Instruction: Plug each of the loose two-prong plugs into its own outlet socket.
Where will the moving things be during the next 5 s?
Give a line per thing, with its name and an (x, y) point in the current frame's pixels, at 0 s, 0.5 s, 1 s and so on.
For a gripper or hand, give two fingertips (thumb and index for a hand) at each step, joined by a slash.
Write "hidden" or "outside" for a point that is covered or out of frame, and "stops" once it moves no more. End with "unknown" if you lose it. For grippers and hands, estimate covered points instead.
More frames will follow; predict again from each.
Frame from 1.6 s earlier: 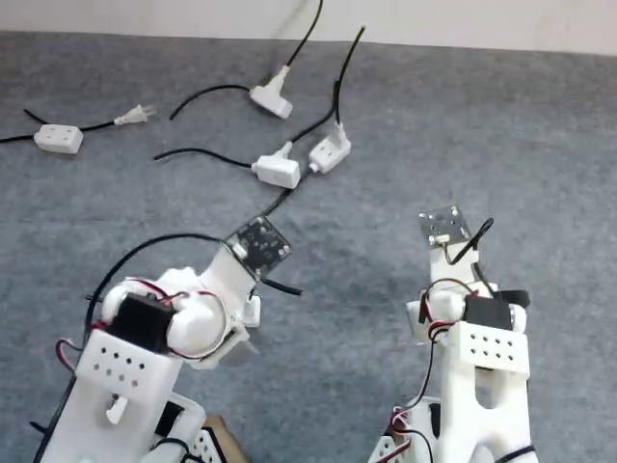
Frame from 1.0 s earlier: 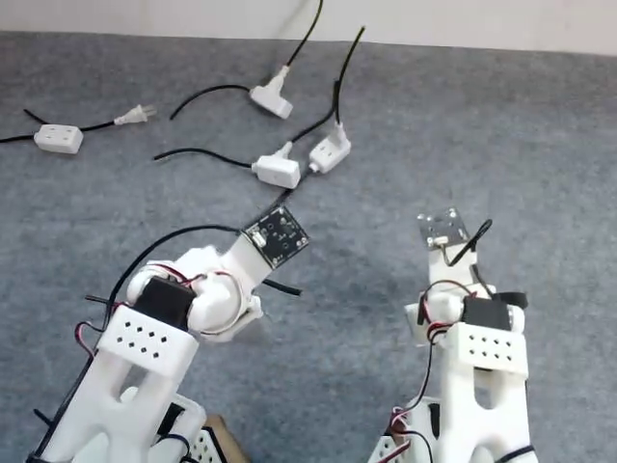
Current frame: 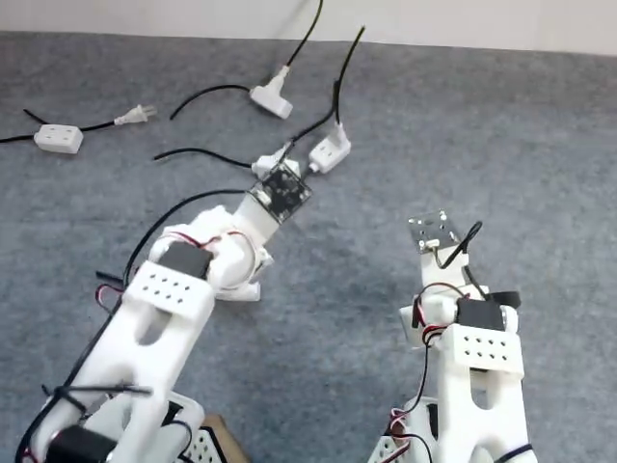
white socket with inserted plug, long angled cords: (234, 287) (222, 283) (210, 278) hidden hidden (203, 178) (188, 188) (178, 195) stops
white socket with inserted plug, curved cords: (277, 170) (277, 170) (277, 170) (282, 157) hidden (280, 157) stops
white socket with inserted plug, straighter cords: (330, 151) (330, 151) (330, 151) (338, 144) (349, 131) (358, 123) stops
left gripper: (241, 286)/(212, 262) (235, 276)/(209, 256) (229, 267)/(206, 249) (246, 226)/(225, 210) (283, 199)/(267, 184) (217, 160)/(203, 152) (116, 143)/(99, 139) (69, 153)/(49, 149) (59, 149)/(33, 147) (56, 141)/(25, 142) (60, 145)/(31, 139)

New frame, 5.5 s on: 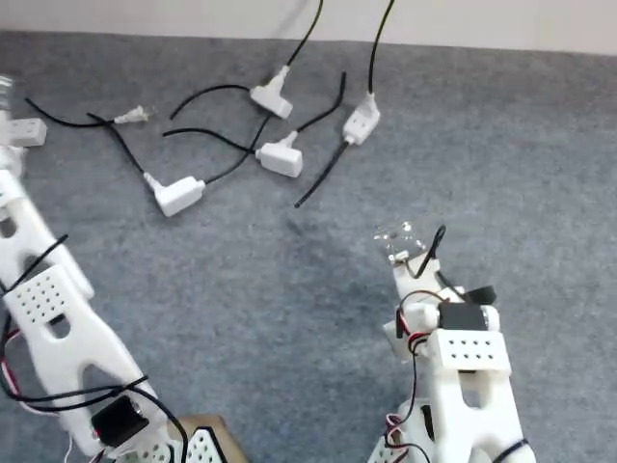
empty white outlet socket: (23, 132) (23, 132) (23, 132) (36, 121) (41, 117) stops
left gripper: (14, 155)/(0, 155) (10, 164)/(0, 164) (0, 162)/(0, 164) (30, 148)/(13, 148) (84, 146)/(61, 144) (74, 138)/(49, 137) (50, 134)/(22, 133) (63, 140)/(34, 137) (98, 145)/(73, 140) (66, 126)/(36, 122) (106, 131)/(77, 125)
right gripper: (431, 367)/(441, 363) (430, 369)/(440, 365) (427, 373)/(436, 367) (427, 373)/(436, 367) (427, 373)/(436, 367) (425, 374)/(433, 369) (423, 375)/(432, 369) (423, 378)/(432, 372) (419, 389)/(427, 383) (410, 395)/(417, 388) (410, 395)/(417, 388)

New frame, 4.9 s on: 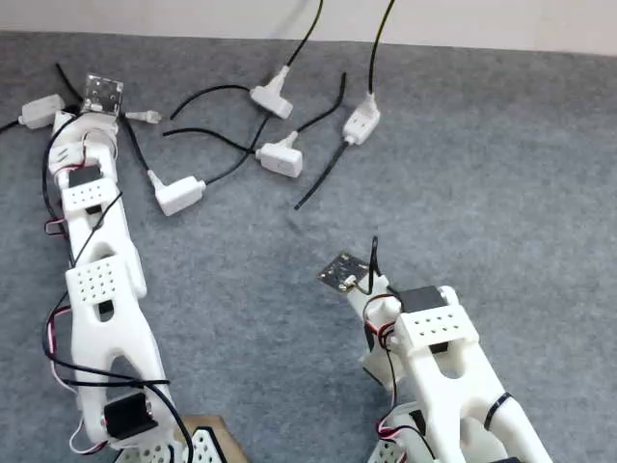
left gripper: (104, 127)/(74, 122) (112, 146)/(88, 141) (78, 129)/(49, 121) (111, 130)/(84, 115) (112, 131)/(89, 119) (91, 135)/(67, 124) (71, 139)/(45, 129) (55, 144)/(28, 133) (58, 148)/(29, 132) (59, 160)/(37, 159) (104, 133)/(83, 133)
right gripper: (410, 395)/(417, 388) (410, 395)/(417, 388) (410, 395)/(417, 388) (410, 395)/(417, 388) (409, 395)/(417, 388) (408, 398)/(416, 391) (406, 400)/(414, 393) (405, 402)/(413, 395) (405, 402)/(413, 395) (410, 391)/(417, 384) (429, 348)/(438, 341)

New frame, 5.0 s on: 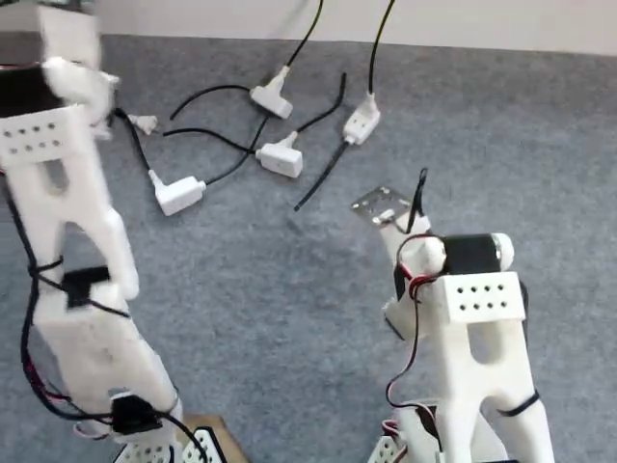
empty white outlet socket: hidden (42, 112) (42, 112) (42, 112) (42, 112) (42, 112) (79, 161) (98, 186) stops
left gripper: (104, 133)/(83, 133) (214, 257)/(199, 251) (236, 329)/(224, 323) (233, 351)/(223, 346) (231, 353)/(222, 347) (232, 354)/(222, 348) (232, 354)/(223, 348) (232, 354)/(223, 348) (232, 354)/(223, 348) (232, 354)/(223, 348) (169, 282)/(156, 278)
right gripper: (429, 348)/(438, 341) (434, 364)/(443, 358) (431, 373)/(440, 367) (429, 387)/(438, 380) (439, 384)/(447, 378) (435, 401)/(443, 396) (434, 403)/(443, 398) (433, 400)/(442, 395) (431, 395)/(440, 391) (437, 384)/(445, 378) (426, 370)/(435, 364)

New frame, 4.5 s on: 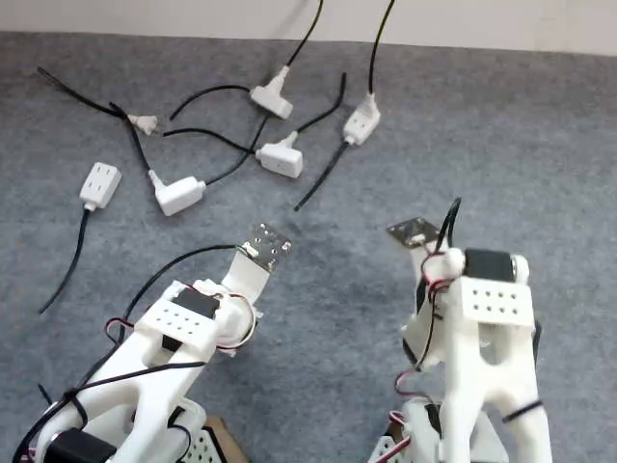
left gripper: (232, 354)/(223, 348) (169, 282)/(156, 278) (106, 210)/(90, 208) (59, 151)/(39, 151) (74, 147)/(49, 143) (76, 136)/(45, 133) (79, 128)/(47, 134) (112, 127)/(81, 131) (115, 138)/(91, 140) (108, 152)/(92, 153) (84, 171)/(70, 166)
right gripper: (437, 384)/(445, 378) (426, 370)/(435, 364) (416, 356)/(425, 350) (406, 347)/(415, 340) (398, 353)/(406, 346) (395, 362)/(403, 355) (381, 369)/(389, 362) (376, 372)/(384, 364) (377, 377)/(385, 370) (378, 384)/(386, 376) (384, 377)/(391, 369)

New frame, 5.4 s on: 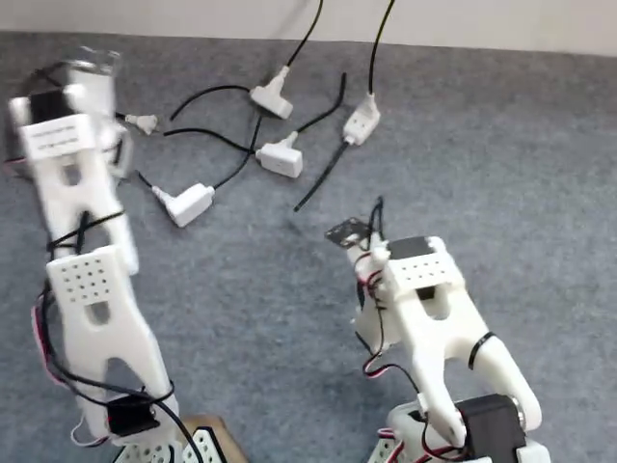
loose white two-prong plug: (143, 123) hidden (143, 123) (143, 123) (143, 123) hidden (143, 123) (164, 108) (216, 106) (264, 155) (312, 204)
left gripper: (118, 180)/(104, 176) (148, 177)/(136, 174) (137, 187)/(124, 182) (139, 197)/(126, 192) (148, 180)/(134, 179) (185, 157)/(166, 166) (183, 179)/(166, 186) (177, 183)/(160, 188) (172, 186)/(156, 190) (167, 191)/(152, 191) (162, 196)/(148, 192)
hand on the right: outside outside outside outside outside outside (310, 87)/(293, 79) (167, 96)/(168, 85) (191, 92)/(203, 76) outside outside

